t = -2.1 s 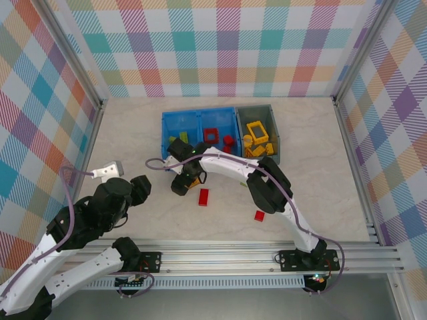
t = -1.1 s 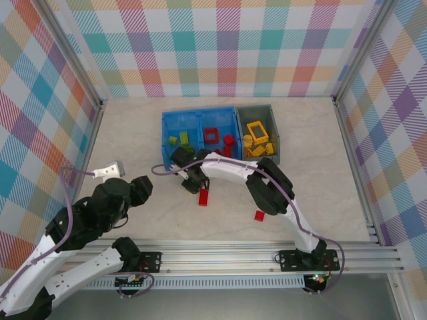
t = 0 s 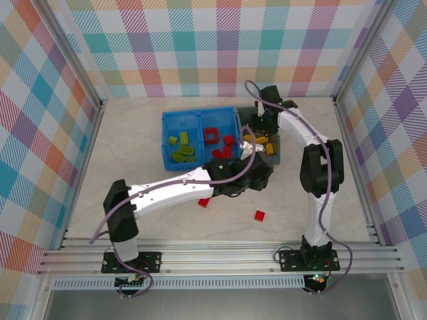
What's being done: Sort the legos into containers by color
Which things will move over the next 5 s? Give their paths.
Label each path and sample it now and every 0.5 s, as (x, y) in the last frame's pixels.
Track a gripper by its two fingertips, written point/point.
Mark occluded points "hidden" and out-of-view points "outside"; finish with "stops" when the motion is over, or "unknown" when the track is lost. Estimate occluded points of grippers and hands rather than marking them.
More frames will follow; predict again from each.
yellow lego brick: (261, 139) (262, 137) hidden hidden (246, 131) stops
robot's left gripper: (246, 169)/(262, 173) (248, 166)/(264, 170) (238, 173)/(254, 177) (217, 167)/(233, 169) (213, 170)/(229, 171) (212, 169)/(228, 170) (212, 169)/(228, 170) (236, 185)/(254, 190) (248, 207)/(266, 215) (254, 212)/(261, 215) (223, 157)/(230, 157)
robot's right gripper: (251, 129)/(257, 129) (242, 128)/(252, 129) (248, 116)/(256, 117) (253, 130)/(255, 130) (249, 127)/(252, 127) (244, 127)/(248, 128) (244, 127)/(249, 128) (261, 118)/(272, 120) (286, 147)/(305, 148) (282, 156)/(300, 157) (259, 173)/(272, 170)

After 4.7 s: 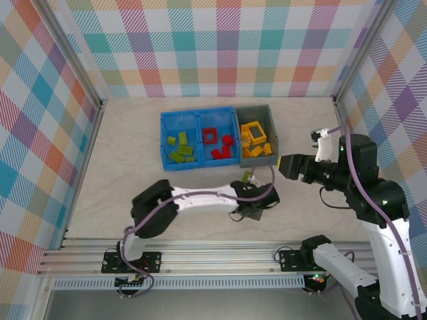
long red lego brick: hidden hidden (206, 198) (206, 198) (206, 198) (206, 198) (206, 198) hidden hidden (216, 135) (217, 135)
robot's left gripper: (246, 205)/(253, 208) (217, 140)/(224, 140) (214, 143)/(221, 143) (211, 143)/(224, 143) (178, 133)/(194, 129) (146, 189)/(160, 187) (145, 193)/(158, 192) (157, 189)/(171, 188) (191, 171)/(206, 171) (201, 172)/(215, 172) (201, 173)/(216, 174)
robot's right gripper: (278, 159)/(293, 160) (246, 182)/(259, 176) (237, 182)/(251, 175) (236, 183)/(250, 176) (216, 202)/(231, 195) (196, 200)/(214, 202) (202, 198)/(211, 200) (206, 181)/(213, 181) (216, 128)/(223, 128) (215, 128)/(224, 128) (212, 125)/(223, 124)

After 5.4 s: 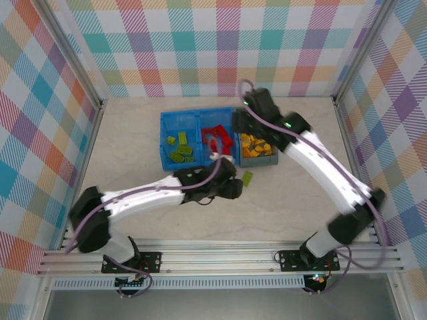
green lego brick: (247, 178) hidden (247, 179) (246, 181) (238, 190) (232, 196) hidden (182, 145) hidden hidden hidden
robot's left gripper: (220, 183)/(237, 186) (242, 179)/(258, 184) (239, 177)/(253, 181) (243, 180)/(251, 183) (231, 192)/(238, 196) (229, 196)/(236, 199) (219, 189)/(225, 190) (175, 154)/(181, 153) (182, 140)/(187, 139) (182, 139)/(191, 136) (172, 137)/(187, 132)
robot's right gripper: (236, 120)/(253, 120) (278, 162)/(297, 160) (279, 175)/(297, 173) (277, 177)/(295, 175) (277, 177)/(295, 175) (277, 177)/(294, 175) (260, 183)/(274, 178) (184, 207)/(195, 192) (174, 164)/(190, 155) (173, 165)/(190, 156) (181, 166)/(197, 157)

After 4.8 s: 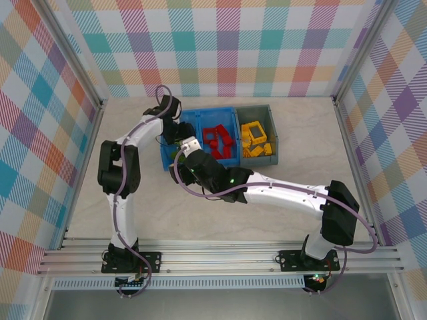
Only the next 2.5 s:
robot's left gripper: (178, 140)/(191, 136) (145, 150)/(167, 141) (113, 188)/(138, 179) (130, 164)/(153, 160) stops
robot's right gripper: (173, 166)/(189, 157) (246, 138)/(273, 140) (289, 171)/(315, 175) (284, 153)/(307, 154) stops

